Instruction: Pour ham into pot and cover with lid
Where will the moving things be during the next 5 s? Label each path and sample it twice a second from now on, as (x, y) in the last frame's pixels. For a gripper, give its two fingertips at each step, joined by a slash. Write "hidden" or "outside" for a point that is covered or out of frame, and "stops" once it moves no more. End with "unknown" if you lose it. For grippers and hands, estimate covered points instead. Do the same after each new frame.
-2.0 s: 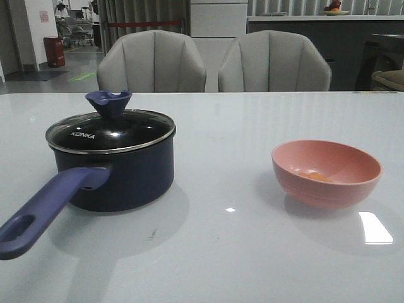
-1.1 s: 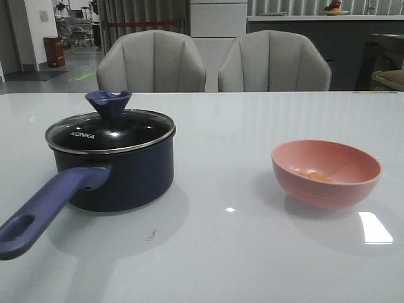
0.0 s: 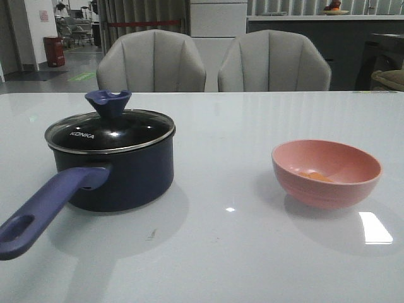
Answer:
glass lid with blue knob: (110, 128) (110, 128) (110, 128) (110, 128) (111, 128) (111, 128) (112, 128) (107, 106) (56, 99) (5, 118) (7, 156)
left gripper: outside outside (0, 27)/(21, 26) (49, 66)/(95, 68) (80, 93)/(140, 97) (82, 101)/(139, 104) (85, 109)/(138, 111) (80, 89)/(132, 90) outside outside outside

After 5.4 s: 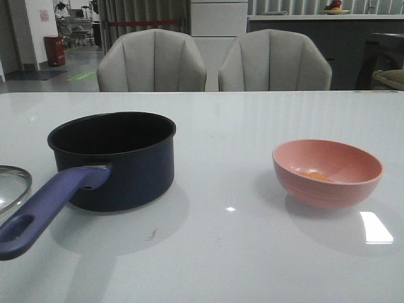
pink bowl: (327, 173) (327, 173) (327, 173) (327, 173) (327, 173) (327, 173) (327, 173) (327, 173) (327, 173) (276, 128) (224, 83)
orange ham slices: (315, 178) (315, 178) (315, 178) (315, 178) (315, 178) (315, 178) (315, 178) (315, 178) (315, 178) (266, 135) (216, 90)
right gripper: outside outside outside outside outside outside outside outside (354, 153)/(394, 158) (305, 117)/(337, 121) (256, 80)/(279, 83)

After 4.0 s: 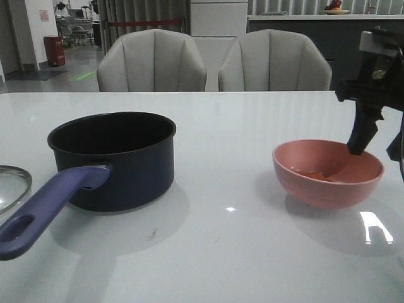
pink bowl: (327, 173) (275, 127) (223, 82) (173, 46) (136, 51) (108, 54) (94, 54) (96, 49) (129, 55) (262, 65) (306, 125)
orange ham slices: (315, 178) (265, 134) (215, 89) (168, 56) (134, 74) (112, 93) (109, 113) hidden hidden hidden hidden
right gripper: (354, 153)/(394, 158) (304, 116)/(336, 120) (254, 79)/(278, 82) (204, 49)/(221, 52) (152, 50)/(166, 56) (117, 60)/(130, 68) (110, 83)/(124, 92) (108, 72)/(120, 84) (134, 29)/(159, 50) (286, 64)/(303, 66) (328, 120)/(346, 121)

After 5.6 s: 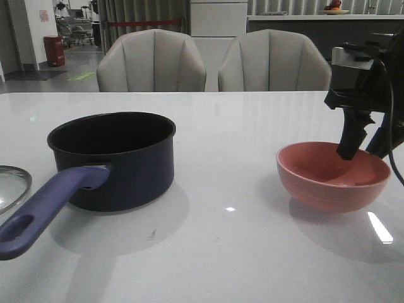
right gripper: (344, 158)/(371, 158) (358, 92)/(387, 92) (361, 39)/(393, 39) outside outside outside outside outside outside outside outside

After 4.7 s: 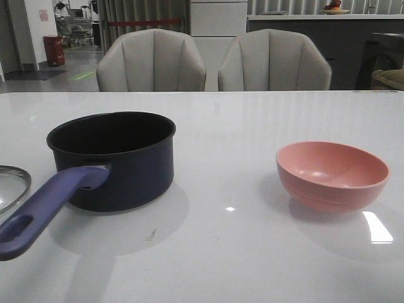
glass lid with blue knob: (9, 188) (9, 188) (9, 188) (9, 188) (10, 156) (11, 124) (33, 98) (90, 108) (108, 118) stops
left gripper: outside outside outside outside outside outside (13, 81)/(42, 78) (66, 90)/(115, 90) (85, 103)/(132, 101) stops

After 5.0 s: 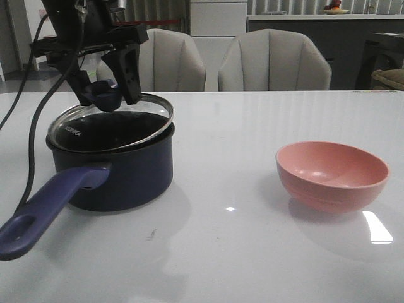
left gripper: (86, 105)/(133, 103) (86, 105)/(133, 103) (83, 105)/(132, 104) (82, 104)/(135, 103) (80, 92)/(136, 91) (1, 22)/(55, 21) outside outside outside outside outside

